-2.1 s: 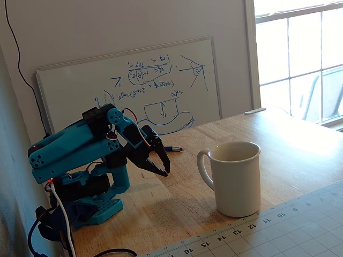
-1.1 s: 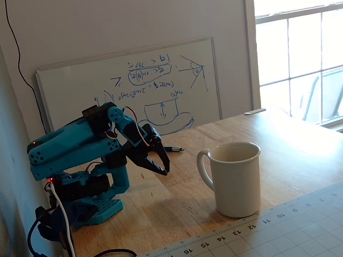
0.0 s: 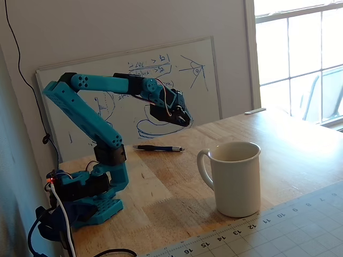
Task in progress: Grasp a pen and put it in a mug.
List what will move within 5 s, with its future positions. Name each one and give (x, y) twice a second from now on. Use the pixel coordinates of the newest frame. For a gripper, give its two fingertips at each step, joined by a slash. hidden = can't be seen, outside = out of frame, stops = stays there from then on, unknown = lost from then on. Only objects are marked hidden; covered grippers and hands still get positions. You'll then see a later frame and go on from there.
black robot gripper: (187, 126)/(191, 122) (179, 134)/(181, 129) (175, 145)/(174, 137) (172, 154)/(170, 143) (172, 151)/(170, 143) (172, 151)/(170, 144) (171, 150)/(170, 143) (169, 148)/(168, 142) (168, 147)/(168, 142) (169, 147)/(171, 142) (169, 147)/(171, 142)

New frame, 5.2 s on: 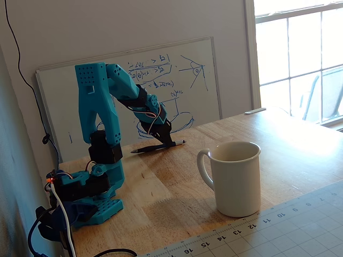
blue and black pen: (159, 147) (161, 137) (163, 127) (180, 111) (216, 85) (236, 74) (234, 94) (232, 114) (236, 142) (243, 169) (243, 169)
black robot gripper: (169, 147)/(171, 142) (171, 135)/(173, 131) (173, 123)/(175, 120) (188, 104)/(189, 100) (221, 75)/(220, 72) (238, 64)/(237, 62) (236, 84)/(235, 82) (234, 103)/(233, 101) (236, 101)/(234, 99) (236, 89)/(234, 85) (224, 104)/(225, 95)

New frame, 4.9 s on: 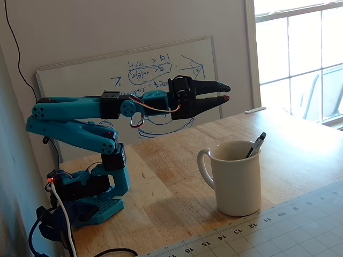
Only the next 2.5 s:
black robot gripper: (229, 98)/(230, 89) (200, 128)/(204, 122) (178, 159)/(184, 152) (169, 175)/(175, 168) (167, 178)/(174, 172) (168, 179)/(174, 172)

